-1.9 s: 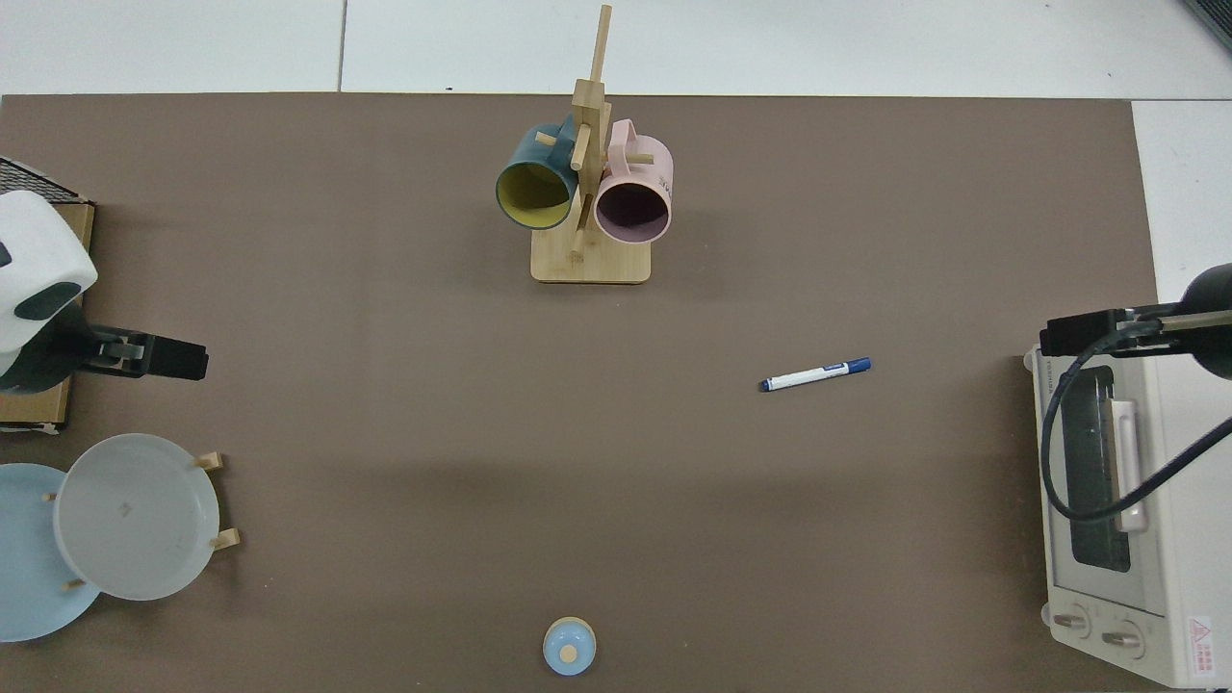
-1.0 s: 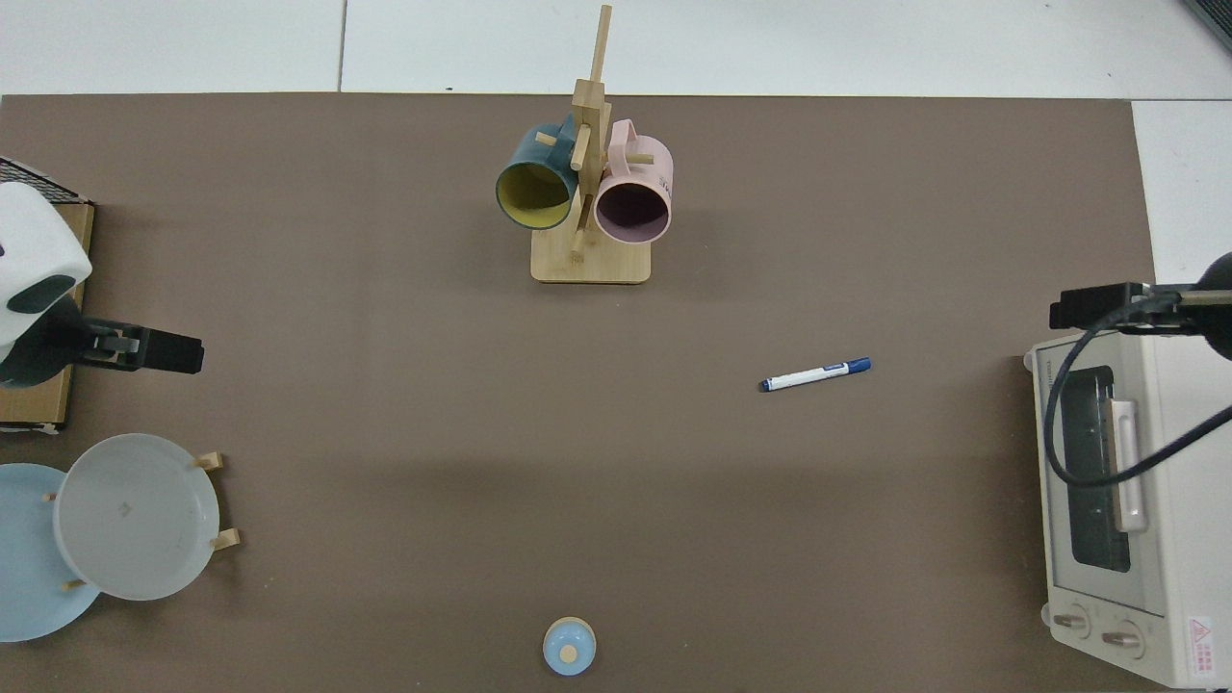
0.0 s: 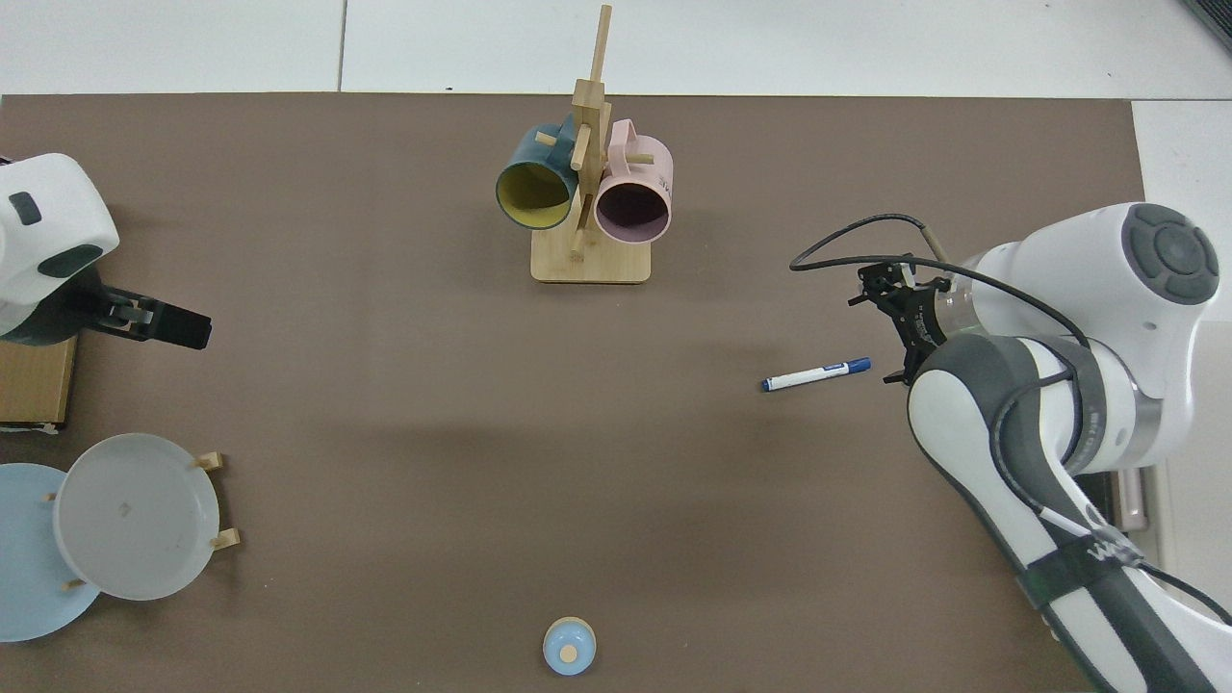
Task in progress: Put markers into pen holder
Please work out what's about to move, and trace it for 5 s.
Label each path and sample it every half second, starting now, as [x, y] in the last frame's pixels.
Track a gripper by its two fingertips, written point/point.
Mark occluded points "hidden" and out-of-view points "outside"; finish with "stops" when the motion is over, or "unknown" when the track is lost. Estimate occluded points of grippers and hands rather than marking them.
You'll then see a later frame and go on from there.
white marker with blue cap: [816, 375] [816, 375] [816, 375] [816, 375] [816, 375] [819, 385] [803, 375] [713, 384] [575, 393] [505, 400] [486, 401]
robot's left gripper: [202, 337]/[106, 315] [197, 351]/[106, 324] [195, 363]/[108, 324] [184, 378]/[111, 322] [176, 386]/[118, 314] [176, 387]/[121, 313] [169, 388]/[137, 300] [207, 379]/[201, 282] [279, 385]/[269, 278] [396, 434]/[400, 327] [429, 446]/[435, 358]
robot's right gripper: [887, 376]/[856, 305] [863, 395]/[838, 329] [858, 399]/[836, 335] [861, 408]/[840, 346] [857, 402]/[839, 352] [848, 379]/[843, 369] [830, 370]/[824, 358] [764, 379]/[759, 363] [616, 407]/[615, 390] [535, 416]/[536, 398] [532, 417]/[533, 399]

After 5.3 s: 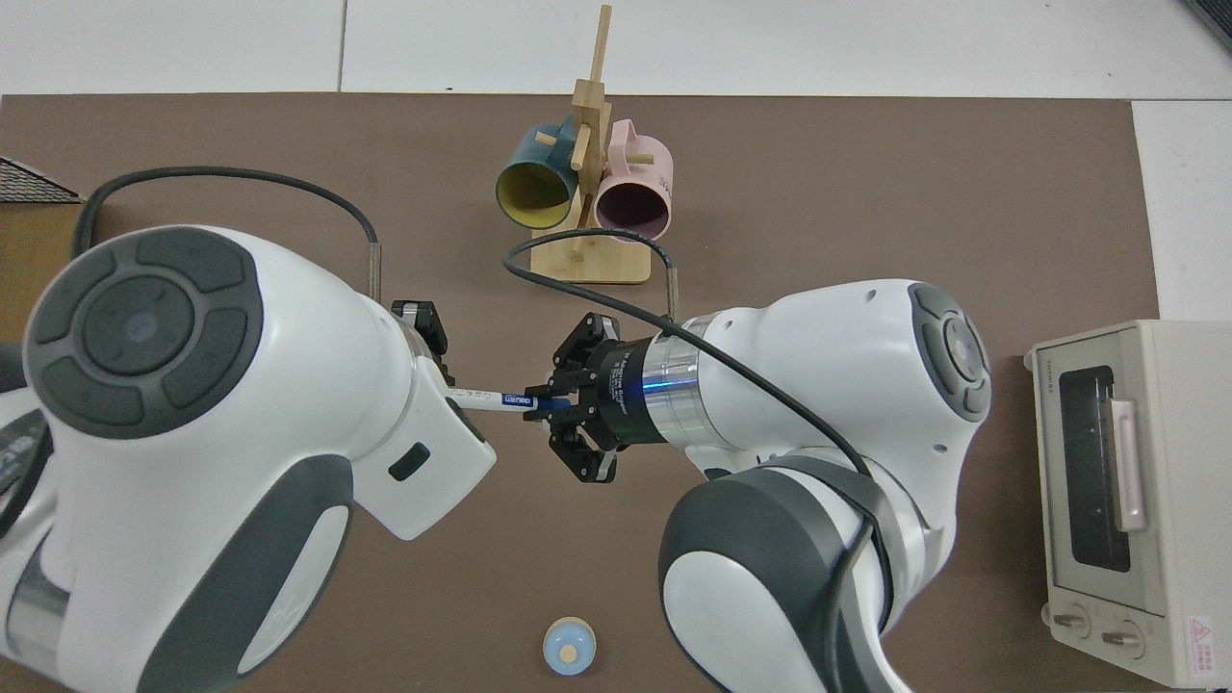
white marker with blue cap: [487, 400] [480, 410] [332, 375] [120, 355] [0, 352] hidden hidden hidden hidden hidden hidden
robot's left gripper: [440, 432]/[444, 381] [439, 421]/[440, 401] [282, 394]/[279, 375] [56, 379]/[51, 361] outside outside outside outside outside outside [184, 346]/[128, 277]
robot's right gripper: [532, 416]/[533, 399] [530, 424]/[531, 403] [608, 456]/[588, 364] [809, 412]/[746, 346] [1021, 362]/[929, 346] [1084, 348]/[993, 346] [1087, 347]/[995, 345] [1126, 346]/[1030, 341] [1169, 355]/[1066, 351] stops

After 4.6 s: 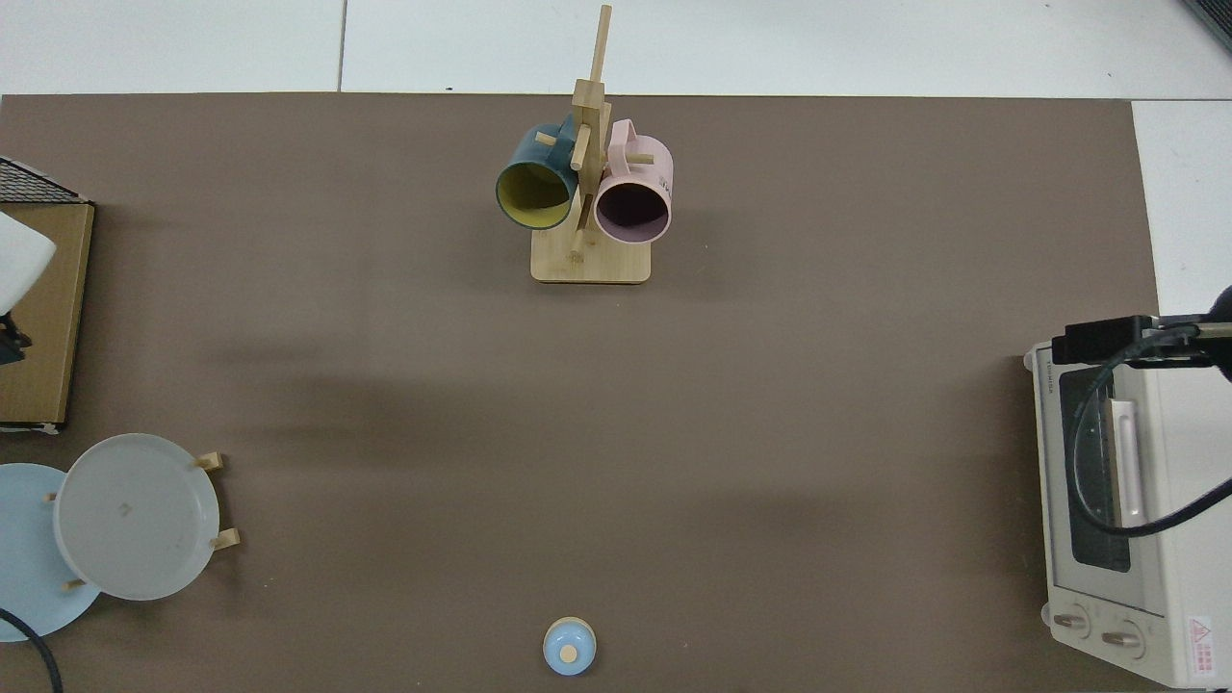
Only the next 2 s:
robot's left gripper: [10, 343]/outside [218, 339]/[158, 274] [249, 322]/[162, 293] [170, 322]/[70, 300] [155, 338]/[55, 312]

